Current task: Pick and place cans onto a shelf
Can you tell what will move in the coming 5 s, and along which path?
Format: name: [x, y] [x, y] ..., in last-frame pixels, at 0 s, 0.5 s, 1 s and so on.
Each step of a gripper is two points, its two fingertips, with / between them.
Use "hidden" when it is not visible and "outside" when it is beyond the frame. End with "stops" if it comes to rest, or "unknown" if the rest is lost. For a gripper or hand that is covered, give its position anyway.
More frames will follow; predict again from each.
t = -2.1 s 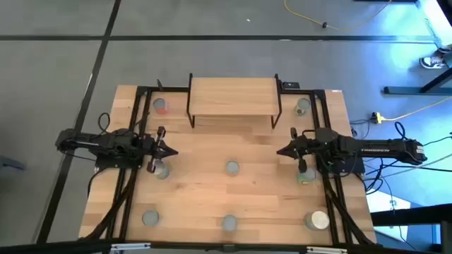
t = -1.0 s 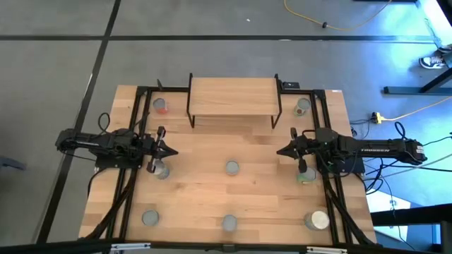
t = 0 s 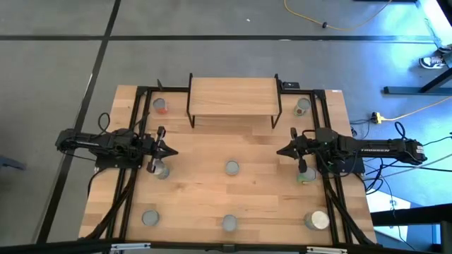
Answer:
robot's left gripper: [178, 154]/[178, 154] [175, 140]/[175, 140] [173, 134]/[173, 134] [169, 134]/[169, 134] [172, 132]/[172, 132] [172, 135]/[172, 135] [171, 135]/[172, 136] [166, 148]/[167, 150] [159, 162]/[162, 163] [161, 167]/[164, 169] [163, 168]/[166, 170]
robot's right gripper: [277, 153]/[277, 153] [277, 152]/[277, 151] [283, 137]/[283, 137] [302, 126]/[302, 126] stops

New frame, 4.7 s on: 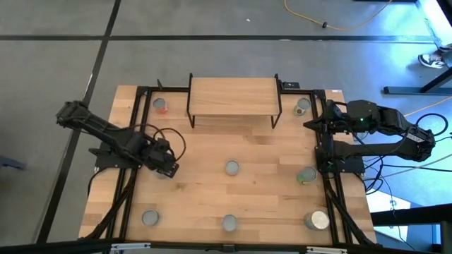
can with blue and yellow label: [160, 169] [160, 169] [160, 169] [158, 170] [170, 149] [184, 123] [199, 92] [203, 81] [202, 80] [203, 81] [206, 80]
robot's left gripper: [162, 168]/[165, 169] [163, 169]/[166, 170] [162, 170]/[165, 171] [161, 172]/[161, 172] [170, 160]/[170, 160] [181, 121]/[181, 121] [195, 91]/[195, 91] [199, 82]/[199, 82] [199, 82]/[199, 82] [202, 88]/[202, 88] [203, 79]/[203, 79]

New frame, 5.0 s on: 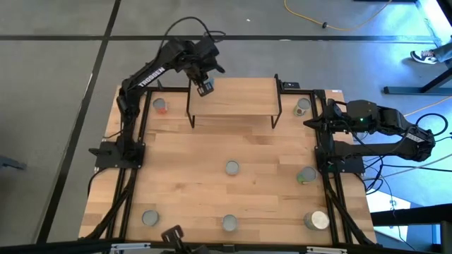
can with blue and yellow label: [206, 80] [205, 81] [206, 83] [203, 84] [202, 84] [202, 84] [203, 85] [203, 88] [204, 91] [202, 91] [203, 87]
robot's left gripper: [203, 79]/[203, 79] [202, 82]/[202, 82] [204, 84]/[204, 84] [202, 88]/[202, 88] [202, 90]/[202, 90] [203, 87]/[203, 87] [203, 87]/[203, 87] [203, 86]/[204, 88] [211, 99]/[211, 99] [203, 102]/[203, 102] [198, 93]/[198, 93]

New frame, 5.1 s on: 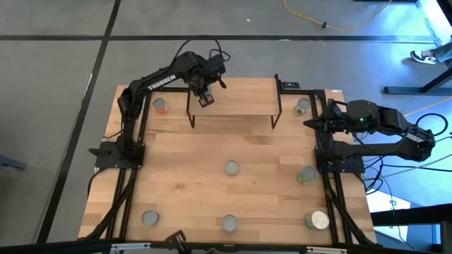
robot's left gripper: [200, 91]/[200, 91] [199, 86]/[199, 86] [197, 86]/[197, 86] [208, 97]/[208, 97] [205, 123]/[205, 123] [205, 131]/[205, 131] [204, 135]/[204, 135] [202, 144]/[202, 144] stops
robot's right gripper: [303, 124]/[303, 124] [303, 124]/[303, 124] [303, 124]/[303, 124] [305, 126]/[305, 126] [323, 146]/[322, 145] [327, 163]/[327, 162] [332, 168]/[330, 166] [327, 173]/[325, 171] [329, 189]/[327, 187] [319, 209]/[318, 206] [320, 215]/[319, 213]

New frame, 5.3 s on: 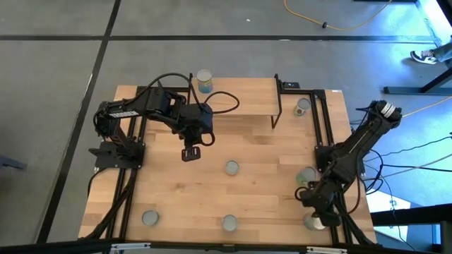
can with white lid: [316, 221] [315, 221] [315, 221] [315, 221] [315, 221] [313, 223] [306, 221] [303, 212] stops
robot's right gripper: [318, 217]/[317, 214] [314, 219]/[313, 217] [313, 215]/[312, 213] [314, 214]/[313, 210] [315, 213]/[314, 209] [312, 215]/[312, 212] [306, 206]/[306, 206] [304, 200]/[304, 200] [304, 200]/[304, 196] [308, 204]/[308, 199] [306, 205]/[306, 200]

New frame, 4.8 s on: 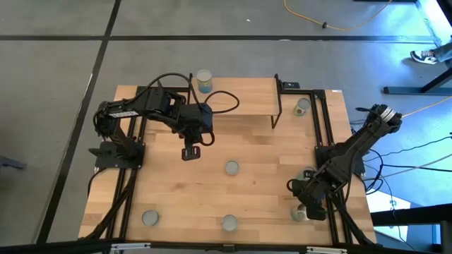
can with white lid: [302, 212] [302, 213] [301, 214] [299, 210] [298, 197] [298, 185] [294, 168] [280, 139] [264, 108] [258, 100] [255, 99]
robot's right gripper: [306, 205]/[306, 200] [304, 207]/[304, 203] [304, 205]/[304, 205] [303, 204]/[303, 204] [307, 201]/[307, 201] [307, 182]/[307, 182] [297, 161]/[297, 161] [287, 134]/[287, 134] [272, 101]/[272, 101] [255, 88]/[255, 88] [258, 89]/[258, 89]

